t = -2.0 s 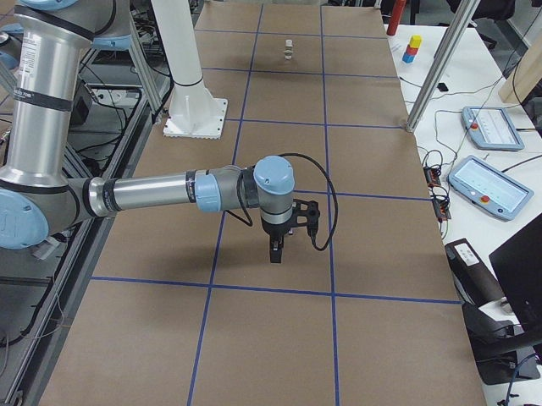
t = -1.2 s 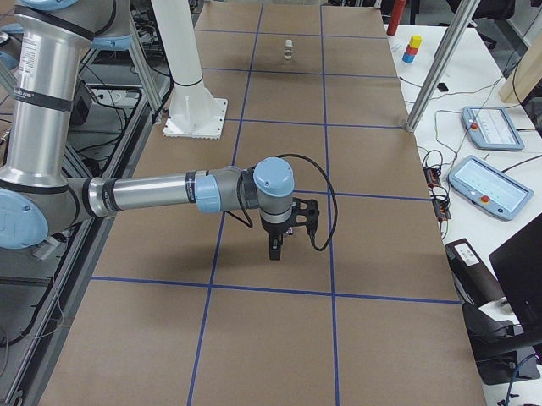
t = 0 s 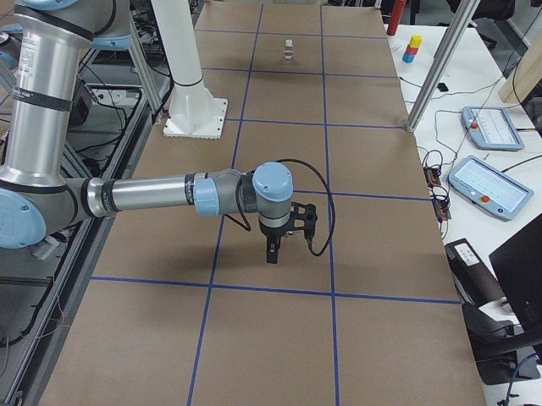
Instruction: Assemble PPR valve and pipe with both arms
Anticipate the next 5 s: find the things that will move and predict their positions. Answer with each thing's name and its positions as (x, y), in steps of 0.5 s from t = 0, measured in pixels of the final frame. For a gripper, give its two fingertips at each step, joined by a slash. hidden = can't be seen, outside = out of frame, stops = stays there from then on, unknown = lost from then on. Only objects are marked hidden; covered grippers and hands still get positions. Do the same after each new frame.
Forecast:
white PPR valve: (289, 49) (289, 49) (289, 49) (289, 49) (289, 49) (289, 49) (289, 49) (289, 49) (290, 57) (291, 65) (296, 82)
robot's left gripper: outside outside outside/(299, 3) (296, 20)/(294, 27) (290, 34)/(288, 42) (287, 38)/(285, 46) (287, 40)/(285, 48) (287, 44)/(286, 48) (287, 43)/(286, 46) (292, 53)/(292, 56) (289, 78)/(289, 82)
robot's right gripper: (276, 228)/(273, 257) (280, 225)/(280, 253) (280, 227)/(280, 255) (279, 229)/(281, 257) (280, 228)/(281, 256) (280, 228)/(281, 256) (280, 228)/(282, 256) stops

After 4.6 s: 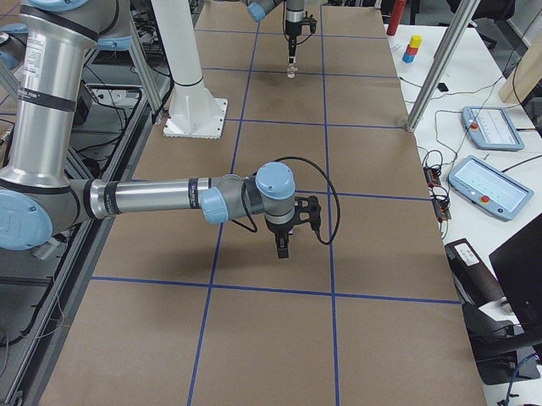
white PPR valve: (291, 68) (299, 88) (305, 104) (309, 111) (311, 114) stops
robot's left gripper: (290, 60)/(289, 64) (293, 85)/(293, 89) (306, 101)/(307, 106) (308, 106)/(309, 111) (308, 107)/(309, 112) (308, 108)/(308, 113) (307, 109)/(308, 114) (307, 109)/(308, 114) (307, 109)/(308, 115) (307, 103)/(308, 115) (299, 83)/(300, 93)
robot's right gripper: (282, 226)/(284, 253) (282, 225)/(285, 253) (282, 225)/(285, 253) (282, 225)/(285, 253) (282, 225)/(284, 253) (282, 225)/(284, 253) (282, 225)/(284, 253) (282, 225)/(284, 253) (282, 225)/(284, 252) (282, 224)/(284, 251) (282, 217)/(282, 242)

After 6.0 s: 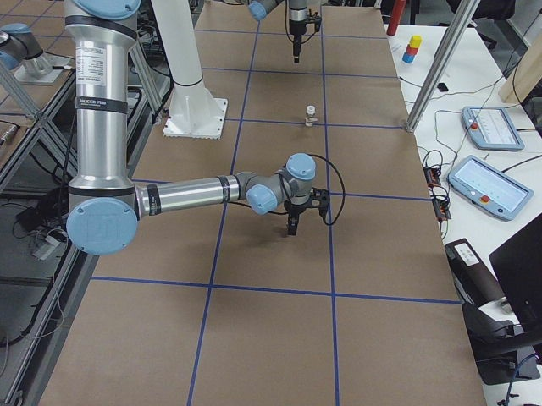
small metal pipe fitting: (290, 232) (290, 232) (290, 232) (290, 232) (299, 199) (308, 166) (317, 132) (311, 104) stops
robot's left gripper: (296, 55)/(295, 64) (297, 54)/(295, 64) (297, 55)/(295, 64) (297, 55)/(295, 64) (297, 54)/(295, 64) (299, 49)/(296, 58) (299, 45)/(296, 55) stops
robot's right gripper: (293, 213)/(291, 233) (292, 215)/(290, 234) (291, 217)/(289, 234) (290, 222)/(289, 231) (292, 214)/(292, 220) (310, 169)/(309, 175) (319, 120)/(317, 125) (314, 97)/(312, 100) stops

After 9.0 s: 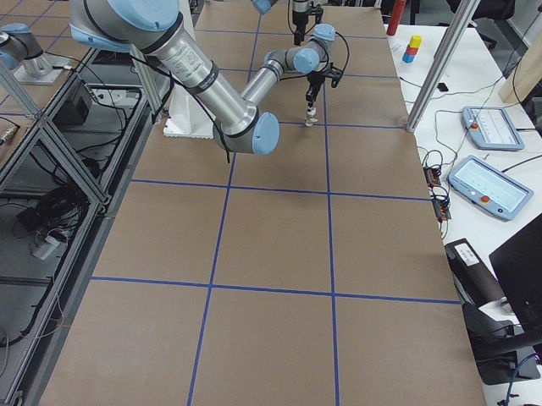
robot's left gripper: (300, 43)/(296, 52) (300, 42)/(296, 52) (299, 42)/(295, 51) (302, 37)/(298, 46) (304, 20)/(299, 28) (304, 4)/(298, 12) outside/(297, 7) outside/(300, 2) stops
robot's right gripper: (312, 103)/(310, 107) (314, 99)/(309, 108) (316, 91)/(309, 104) (311, 113)/(305, 128) (310, 168)/(309, 186) (302, 216)/(301, 241) (295, 232)/(295, 259) (294, 226)/(295, 253) stops

